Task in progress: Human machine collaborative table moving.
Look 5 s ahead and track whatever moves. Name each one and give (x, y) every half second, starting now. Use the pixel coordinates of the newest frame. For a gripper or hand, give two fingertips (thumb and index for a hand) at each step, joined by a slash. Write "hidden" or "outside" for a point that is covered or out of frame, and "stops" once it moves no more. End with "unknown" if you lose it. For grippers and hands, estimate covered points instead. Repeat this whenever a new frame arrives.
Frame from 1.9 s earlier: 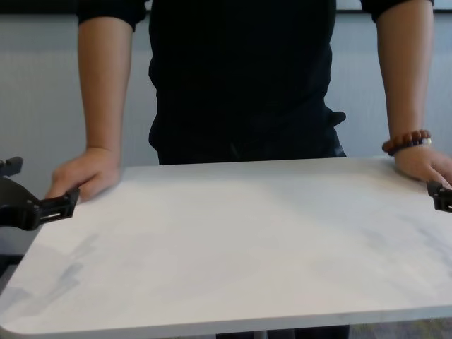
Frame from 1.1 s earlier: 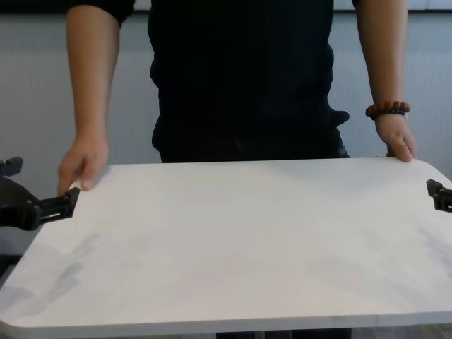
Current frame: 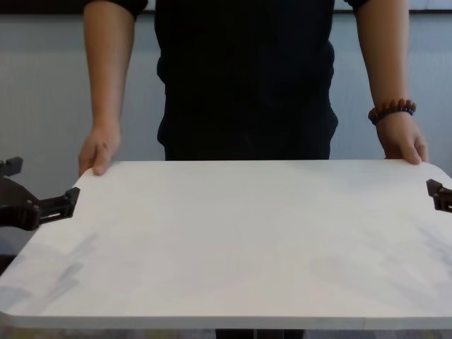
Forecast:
hand on the left: (98, 173)/(81, 179) (107, 169)/(82, 174) (118, 160)/(92, 166) (112, 159)/(91, 171) (105, 171)/(85, 177) (102, 175)/(82, 181) (101, 175)/(81, 182) (100, 175)/(80, 183) stops
hand on the right: (416, 162)/(427, 164) (418, 163)/(415, 164) (420, 164)/(414, 165) (428, 169)/(437, 170) (430, 170)/(441, 169) (428, 169)/(439, 168) (427, 168)/(438, 167) (425, 167)/(436, 166) (424, 167)/(434, 166) (422, 167)/(432, 165) (421, 167)/(429, 165)
robot's left gripper: (15, 155)/(68, 183) (16, 152)/(70, 181) (4, 141)/(62, 177) outside/(15, 196) outside outside (7, 256)/(38, 328) (16, 261)/(42, 329) outside/(23, 306) outside/(33, 319) (12, 265)/(49, 326)
robot's right gripper: (425, 185)/outside (423, 186)/outside (404, 198)/outside (401, 241)/(451, 190) (426, 314)/outside outside outside outside outside outside outside

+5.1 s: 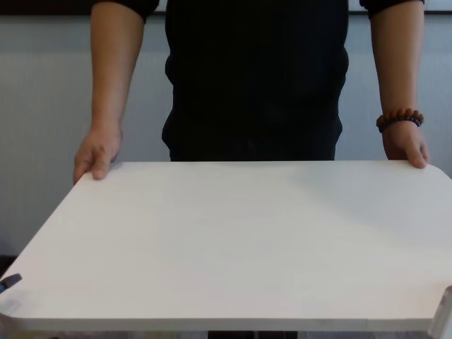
hand on the left: (98, 177)/(77, 185) (98, 177)/(77, 185) (99, 177)/(78, 184) (100, 176)/(80, 182) (98, 176)/(81, 180) (96, 176)/(82, 177) (97, 176)/(81, 177) (99, 175)/(77, 180) (97, 178)/(72, 184) (91, 185)/(67, 191) (87, 190)/(65, 194)
hand on the right: (421, 167)/(428, 165) (421, 167)/(430, 165) (422, 167)/(427, 165) (425, 169)/(427, 167) (435, 176)/(438, 173) (446, 184)/(448, 180) (451, 187)/(451, 184) (451, 188)/(451, 185) (451, 188)/(451, 186) (451, 188)/(451, 187) (451, 190)/(451, 190)
robot's left gripper: (14, 263)/(51, 323) (31, 249)/(66, 308) (44, 243)/(78, 301) stops
robot's right gripper: outside outside outside outside (442, 338)/outside (437, 324)/outside (435, 326)/outside (434, 330)/outside (436, 335)/outside (441, 338)/outside (441, 336)/outside

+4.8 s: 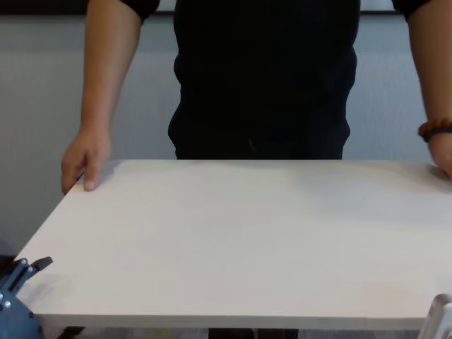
white table: (254, 239) (254, 239) (254, 239) (254, 239) (254, 239) (254, 238) (254, 238) (254, 237) (254, 235) (255, 231) (261, 219)
hand on the left: (89, 189)/(66, 194) (84, 192)/(64, 196) (83, 193)/(64, 197) (83, 194)/(64, 198) (83, 194)/(64, 198) (83, 195)/(65, 197) (83, 195)/(66, 197) (82, 194)/(65, 196) (82, 193)/(65, 195) (83, 189)/(66, 191) (91, 175)/(74, 177)
hand on the right: (451, 189)/(451, 189) (451, 192)/(451, 192) (451, 193)/(451, 193) (451, 195)/(451, 195) (451, 195)/(451, 195) (451, 195)/(451, 195) (451, 194)/(451, 194) (451, 192)/(451, 192) (451, 190)/(451, 190) (451, 187)/(451, 187) (451, 177)/(451, 177)
robot's left gripper: (46, 244)/(79, 301) (46, 244)/(79, 301) (46, 244)/(79, 301) (48, 246)/(78, 298) (53, 254)/(74, 289) (57, 262)/(69, 283) (57, 264)/(68, 282) (57, 264)/(68, 282) (58, 263)/(69, 282) (60, 251)/(71, 270) (64, 231)/(75, 251)
robot's right gripper: (441, 337)/outside (440, 336)/outside (441, 337)/outside (442, 335)/outside (444, 327)/outside (448, 318)/outside (450, 316)/outside (450, 315)/outside (449, 315)/outside (449, 311)/outside outside

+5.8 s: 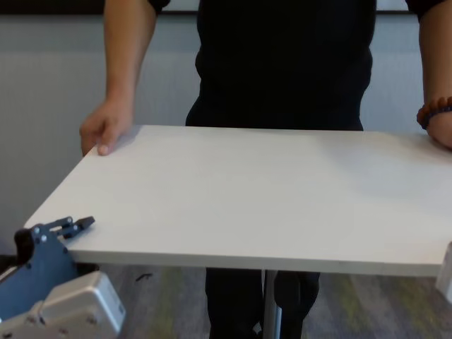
white table: (269, 198) (273, 191) (276, 184) (279, 181) (281, 182) (282, 184) (281, 186) (279, 188) (277, 190) stops
hand on the left: (103, 153)/(85, 156) (108, 146)/(91, 148) (115, 141)/(97, 144) (121, 133)/(103, 137) (124, 135)/(107, 138) (127, 138)/(109, 141) (128, 142)/(110, 145) stops
hand on the right: (451, 160)/(451, 161) (451, 154)/(451, 155) (451, 149)/(451, 150) (451, 150)/(451, 152) (451, 152)/(451, 154) (451, 155)/(451, 156) (450, 158)/(451, 159) (448, 162)/(451, 162) (446, 167)/(451, 166) stops
robot's left gripper: (85, 205)/(95, 224) (95, 192)/(105, 210) (107, 182)/(116, 200) (117, 175)/(126, 192) (124, 176)/(133, 192) (131, 180)/(139, 196) (140, 183)/(148, 200) stops
robot's right gripper: outside outside (450, 260)/outside (446, 259)/(451, 238) (440, 261)/(445, 240) (435, 261)/(440, 240) (432, 261)/(437, 241) (430, 265)/(435, 245) (429, 272)/(434, 253) (429, 277)/(433, 257) (429, 277)/(434, 258)

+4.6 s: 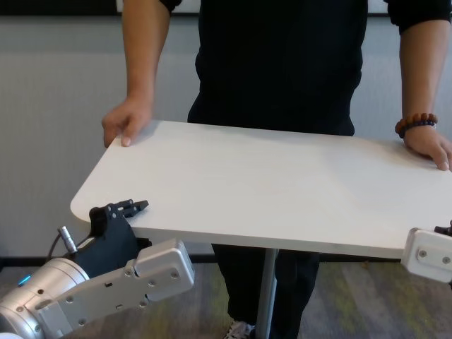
white table: (275, 191) (276, 190) (276, 190) (277, 190) (278, 189) (280, 189) (281, 185) (282, 181) (281, 186) (279, 194) (279, 196)
hand on the left: (126, 145)/(107, 148) (126, 144)/(108, 147) (127, 144)/(108, 147) (128, 144)/(109, 147) (129, 143)/(110, 147) (130, 145)/(112, 148) (130, 143)/(112, 146) (131, 142)/(113, 146) (130, 150)/(113, 153) (126, 159)/(109, 163) (126, 160)/(109, 165)
hand on the right: (444, 169)/(451, 169) (444, 169)/(451, 169) (445, 169)/(451, 169) (447, 169)/(451, 169) (451, 169)/(451, 168) (451, 163)/(451, 163) (451, 159)/(451, 159) (451, 154)/(451, 155) (451, 154)/(451, 154) (451, 159)/(451, 159) (451, 163)/(451, 163)
robot's left gripper: (143, 185)/(150, 201) (142, 185)/(150, 201) (142, 185)/(149, 201) (142, 184)/(149, 201) (140, 178)/(151, 202) (136, 168)/(155, 208) (133, 163)/(158, 211) (122, 166)/(155, 215) (104, 172)/(146, 218) (99, 174)/(147, 213) (96, 169)/(148, 204)
robot's right gripper: (429, 277)/(434, 257) (430, 277)/(435, 258) (430, 278)/(435, 258) (430, 280)/(435, 259) (428, 289)/(436, 255) (427, 298)/(439, 249) (425, 300)/(439, 245) (417, 298)/(439, 242) (405, 293)/(436, 240) (390, 279)/(426, 232) (383, 269)/(421, 225)

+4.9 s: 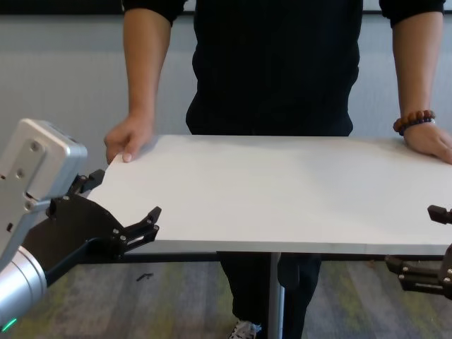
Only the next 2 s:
hand on the left: (126, 160)/(109, 165) (126, 161)/(108, 165) (128, 159)/(108, 163) (132, 155)/(108, 161) (136, 153)/(110, 160)
hand on the right: (451, 163)/(451, 162) (451, 164)/(451, 163) (449, 162)/(451, 162) (426, 157)/(451, 158) (399, 153)/(451, 153)
robot's left gripper: (96, 170)/(148, 205) (97, 171)/(149, 205) (99, 171)/(150, 207) (95, 146)/(150, 186) (84, 114)/(148, 156)
robot's right gripper: (384, 270)/(422, 226) (383, 271)/(420, 226) (383, 272)/(420, 227) (374, 254)/(414, 204) (349, 231)/(395, 176)

